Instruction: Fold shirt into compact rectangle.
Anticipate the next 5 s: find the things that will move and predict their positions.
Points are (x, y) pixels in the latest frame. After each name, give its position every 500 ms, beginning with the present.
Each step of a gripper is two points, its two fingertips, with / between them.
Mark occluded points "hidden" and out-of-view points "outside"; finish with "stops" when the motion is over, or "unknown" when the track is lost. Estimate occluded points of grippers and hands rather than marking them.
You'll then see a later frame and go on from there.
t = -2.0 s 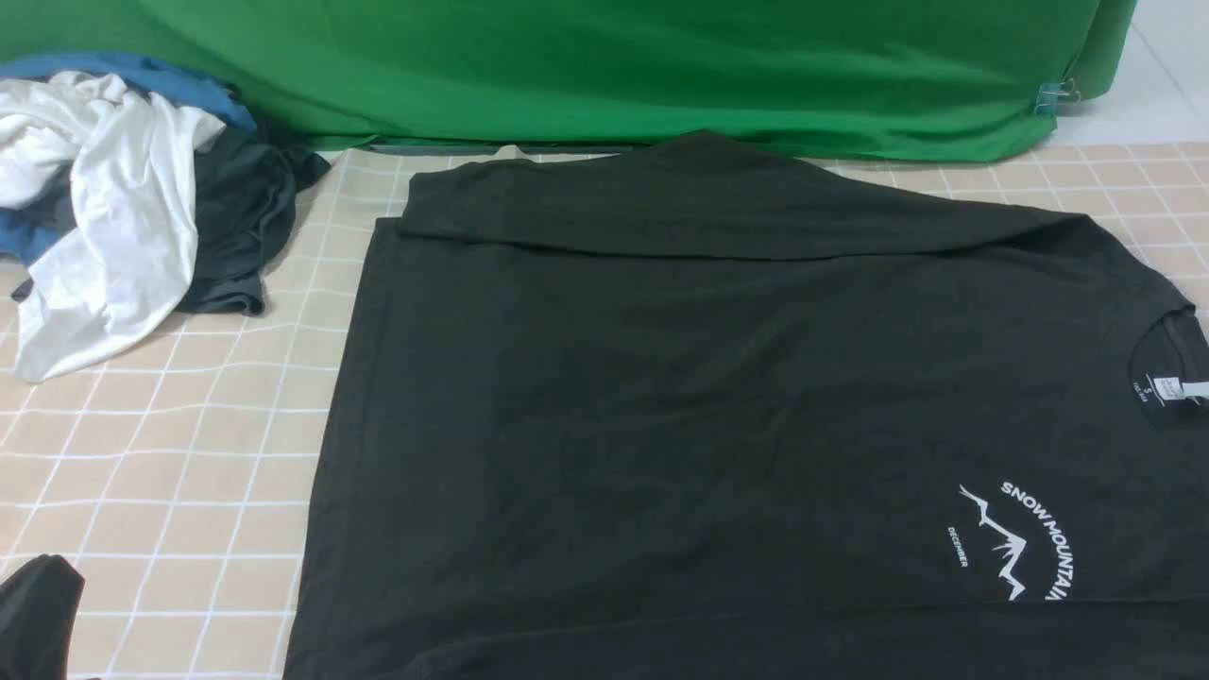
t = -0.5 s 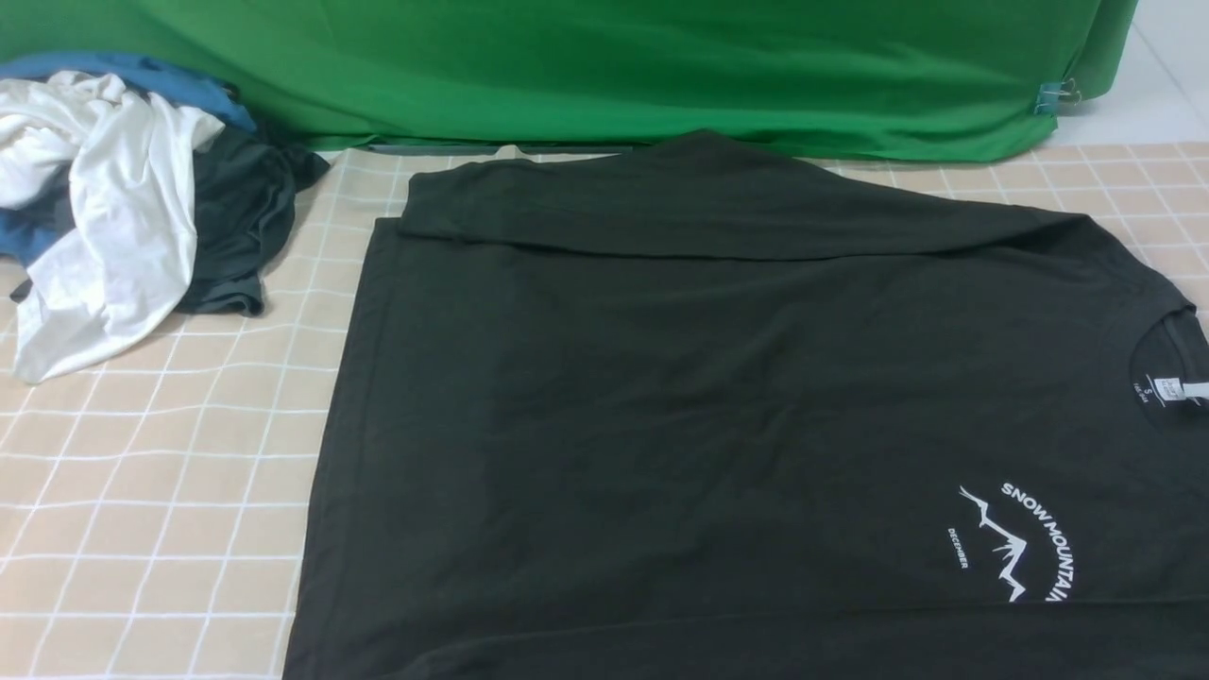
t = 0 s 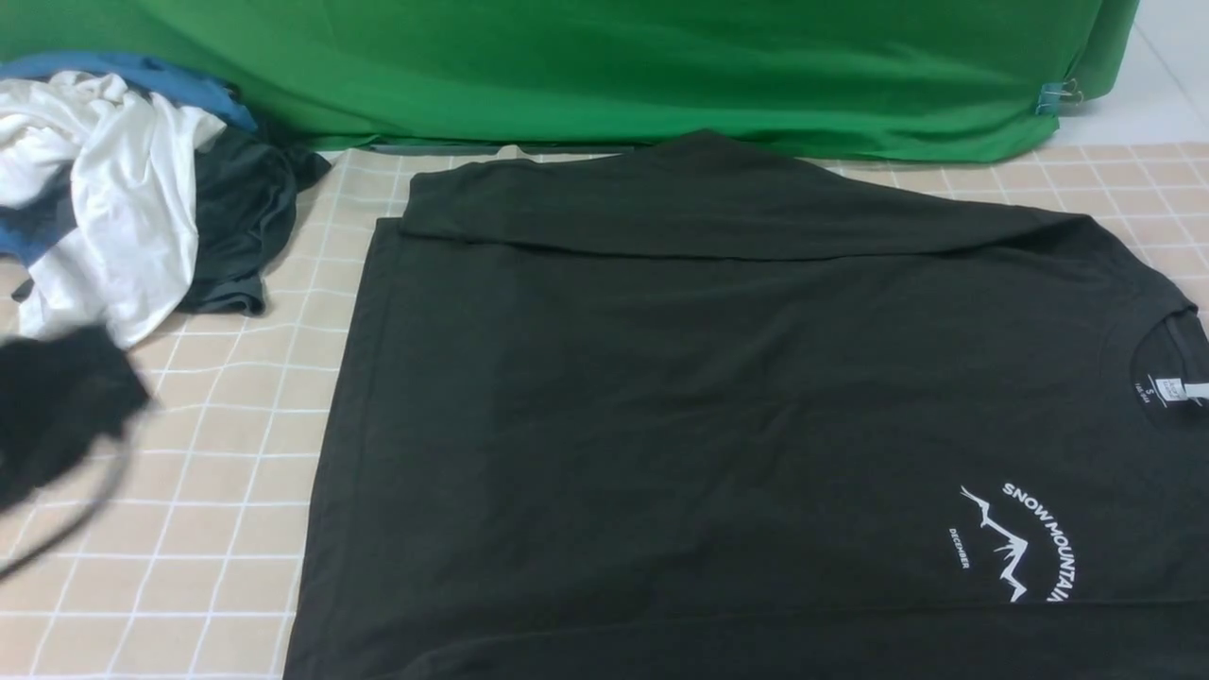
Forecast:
dark long-sleeve shirt: (756, 450) (756, 450) (756, 450) (756, 450) (756, 450) (748, 442) (737, 433) stops
robot's left gripper: (127, 397)/(129, 396) (346, 670)/(348, 670) (334, 670)/(370, 672) outside outside (361, 448)/(370, 449) (317, 319)/(325, 319) (328, 313)/(354, 317) (392, 432)/(396, 432) (416, 676)/(417, 676) (425, 663)/(427, 664)
robot's right gripper: outside outside (1201, 416)/(1207, 414) (1199, 414)/(1206, 411) (1198, 414)/(1207, 411) (1197, 414)/(1207, 411) (1196, 405)/outside (1196, 405)/outside (1180, 504)/(1190, 504) (1002, 552)/(1089, 547) (1052, 563)/(1061, 562)

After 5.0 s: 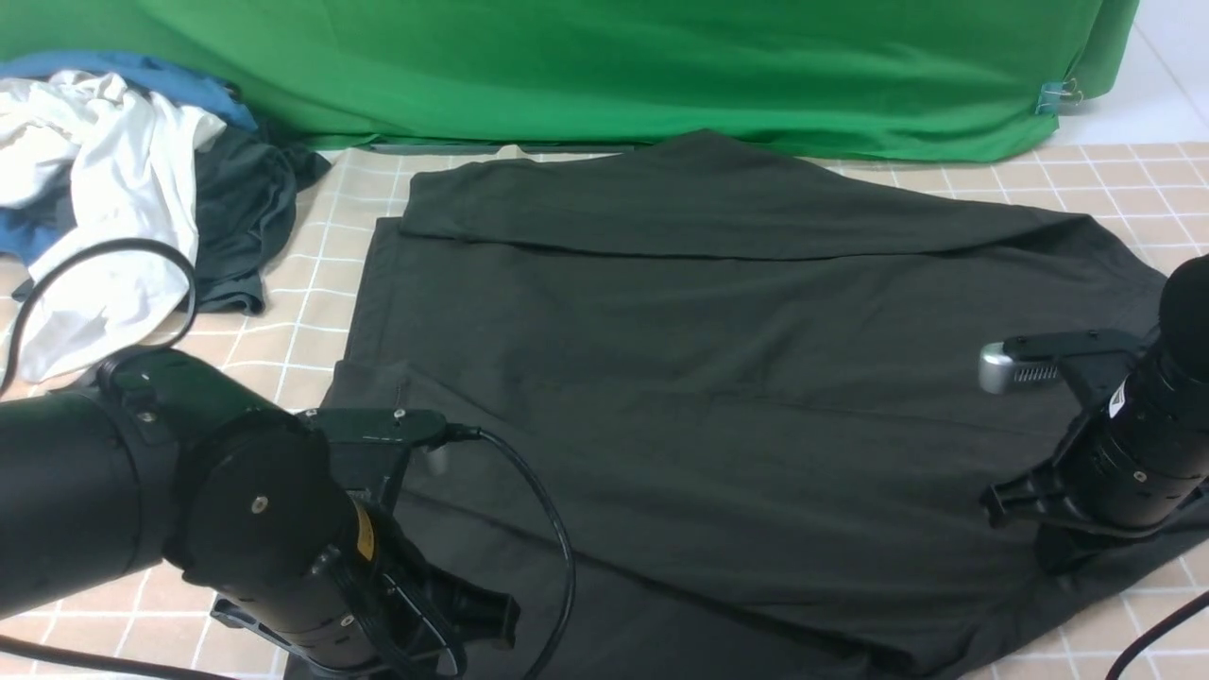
dark long-sleeve shirt: (735, 431) (741, 434) (750, 440) (750, 440) (750, 440) (760, 446) (772, 452) (776, 455) (775, 456) (764, 458) (752, 463)
robot's left gripper: (425, 663)/(427, 664) (423, 665)/(426, 665) (414, 673)/(416, 673) outside outside outside outside outside outside outside outside
robot's right gripper: (1052, 563)/(1061, 562) (1121, 596)/(1128, 594) (1162, 666)/(1187, 660) outside outside outside outside outside (1152, 515)/outside (1125, 528)/(1204, 520) (1123, 527)/(1201, 520)

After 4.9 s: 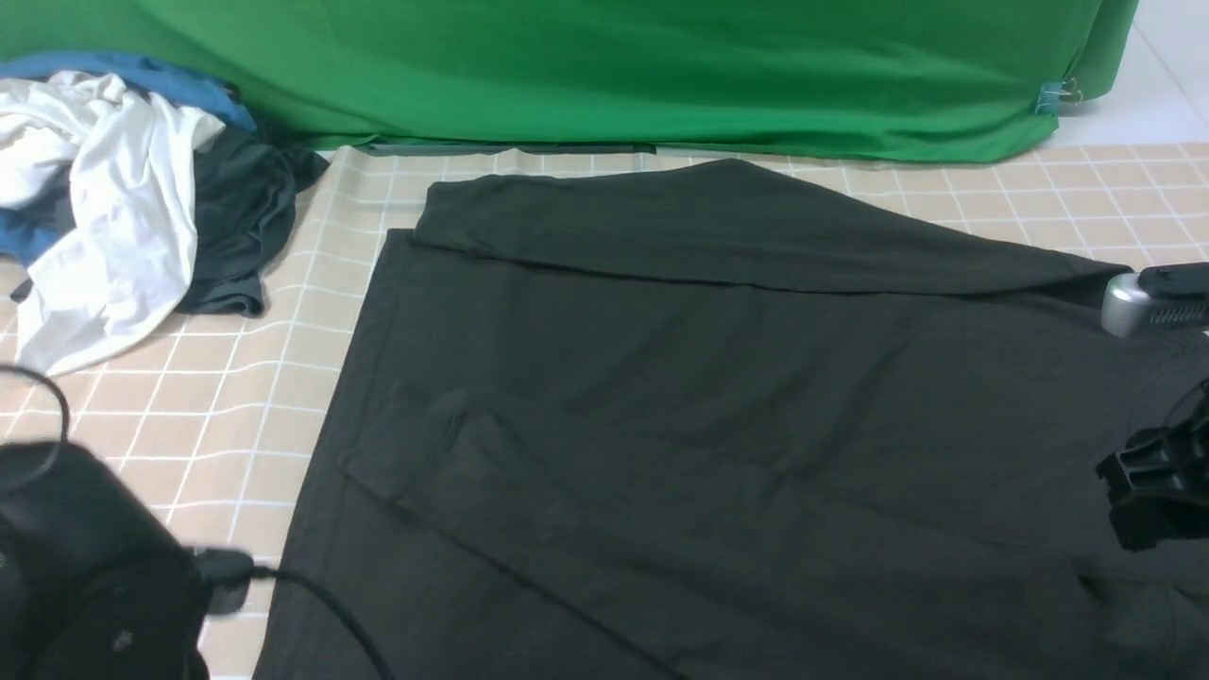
dark long-sleeve shirt: (752, 463) (752, 463) (752, 463) (752, 463) (752, 463) (751, 467) (748, 478) (745, 484) stops
robot's left gripper: outside (301, 336)/(305, 335) (381, 214)/(414, 207) (410, 232)/(457, 221) (428, 231)/(431, 230) (398, 175)/(401, 174) (348, 231)/(352, 230) (310, 358)/(314, 357) (284, 392)/(289, 391) (250, 395)/(302, 390) (403, 443)/(405, 443)
robot's right gripper: (1123, 527)/(1201, 520) (1120, 524)/(1198, 517) (1116, 518)/(1194, 512) (1116, 518)/(1194, 512) (1116, 518)/(1194, 511) (1115, 515)/(1193, 509) (1111, 505)/(1188, 499) (1110, 504)/(1188, 498) (1101, 482)/(1178, 478) (1104, 469)/(1181, 464) (1096, 378)/(1102, 378)

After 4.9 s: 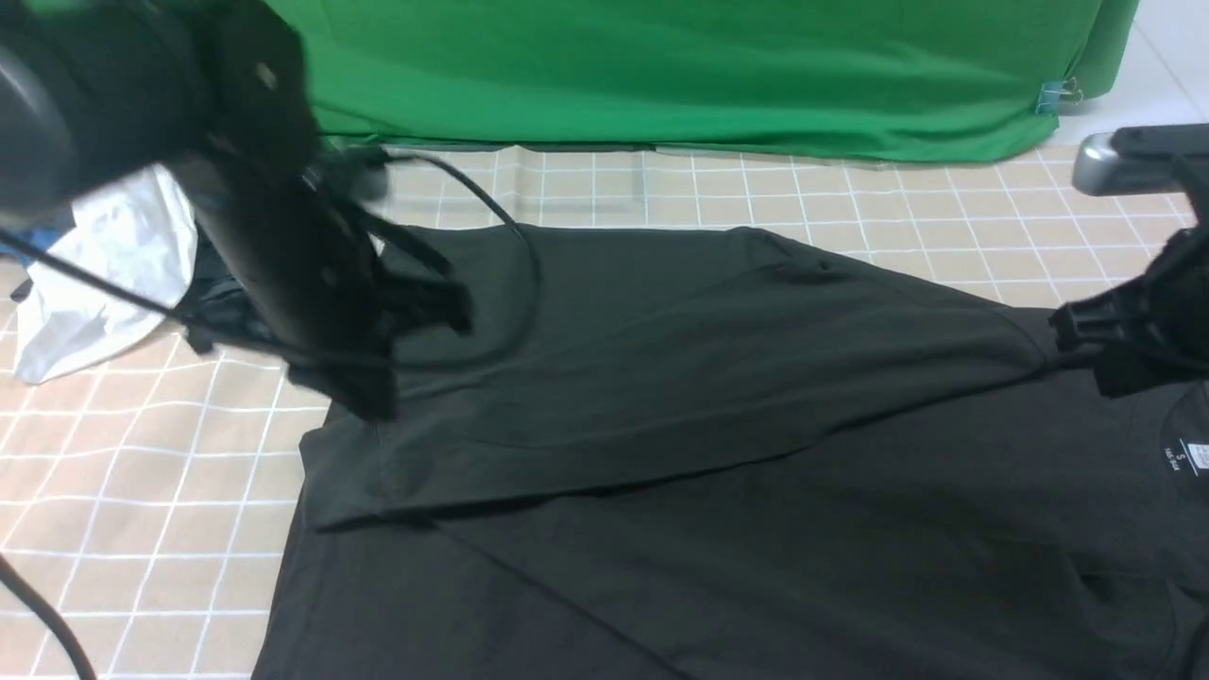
robot's left gripper: (380, 407)/(383, 407) (413, 499)/(415, 499) (415, 498)/(417, 498) (416, 498)/(417, 498) (411, 506)/(413, 506) (411, 507)/(413, 507) (424, 510)/(426, 510) (424, 511)/(426, 511) (351, 503)/(354, 503) outside outside
robot's right gripper: (1106, 378)/(1112, 377) (1048, 373)/(1103, 379) (1012, 347)/(1044, 351) (1034, 293)/(1042, 294) (1025, 329)/(1103, 334) (986, 353)/(1056, 361) (996, 368)/(1021, 369) (1043, 378)/(1057, 378) (1100, 390)/(1126, 388) (1139, 461)/(1145, 461) (1131, 457)/(1138, 457)

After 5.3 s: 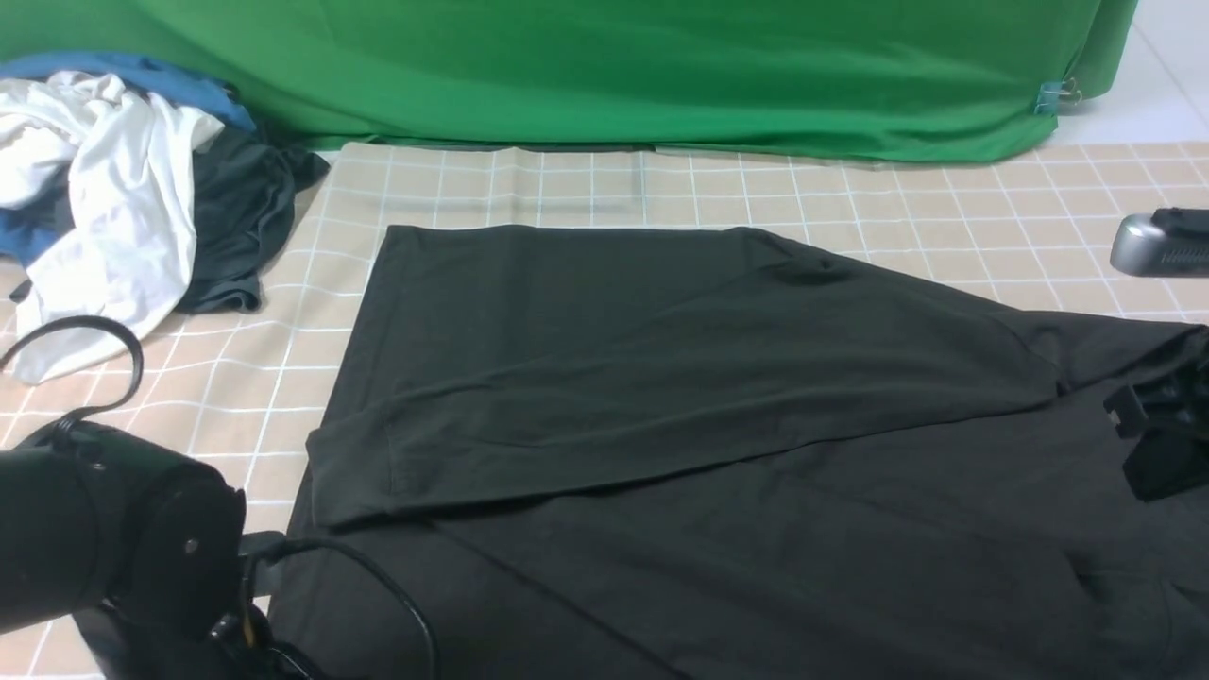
dark long-sleeve shirt: (741, 487) (737, 489) (737, 489) (729, 472) (720, 422) (727, 361) (739, 342) stops
robot's left gripper: outside outside outside outside (279, 412)/(284, 411) (322, 236)/(326, 234) (345, 209)/(349, 208) (346, 206)/(349, 205) (348, 200)/(351, 199) (300, 180)/(339, 163) (331, 283)/(374, 276)
robot's right gripper: (1135, 480)/(1145, 480) outside outside (1199, 671)/outside (1181, 423)/(1191, 423) (1057, 267)/(1065, 266) (993, 210)/(1023, 210) (804, 320)/(808, 319) (768, 242)/(772, 242) (773, 256)/(777, 255) (778, 221)/(782, 220)

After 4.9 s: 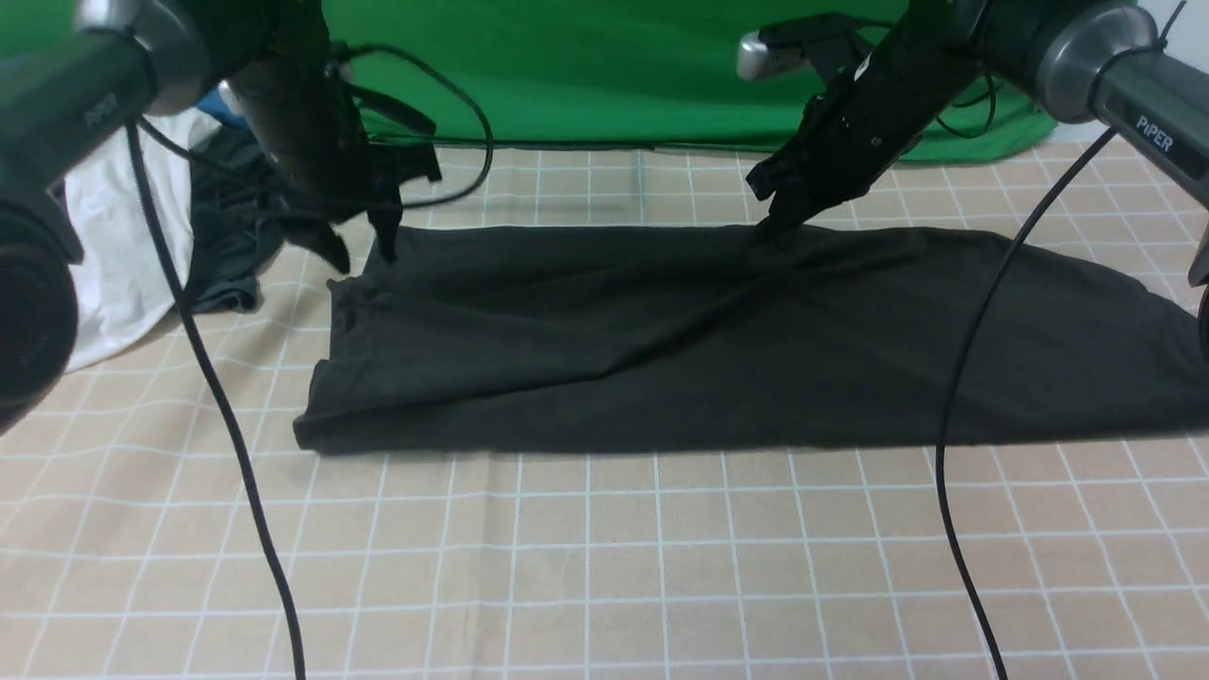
dark long-sleeve shirt: (741, 340) (741, 340) (741, 340) (731, 321) (741, 332) (741, 332) (741, 332) (740, 332) (737, 331) stops
robot's left gripper: (348, 261)/(386, 252) (330, 308)/(389, 297) (371, 237)/(375, 236) (344, 166)/(347, 165) (313, 173)/(341, 168) (493, 130)/(495, 130) (322, 202)/(329, 201) (328, 254)/(390, 234) (352, 239)/(356, 238) (349, 152)/(352, 151) (334, 145)/(365, 135)
robot's right gripper: (777, 218)/(781, 217) (778, 222)/(783, 221) (777, 218)/(782, 216) (776, 194)/(783, 192) (774, 202)/(783, 200) (790, 202)/(798, 200) (812, 196)/(818, 194) (810, 196)/(816, 194) (810, 196)/(815, 195) (809, 193)/(815, 192) (812, 183)/(819, 182)

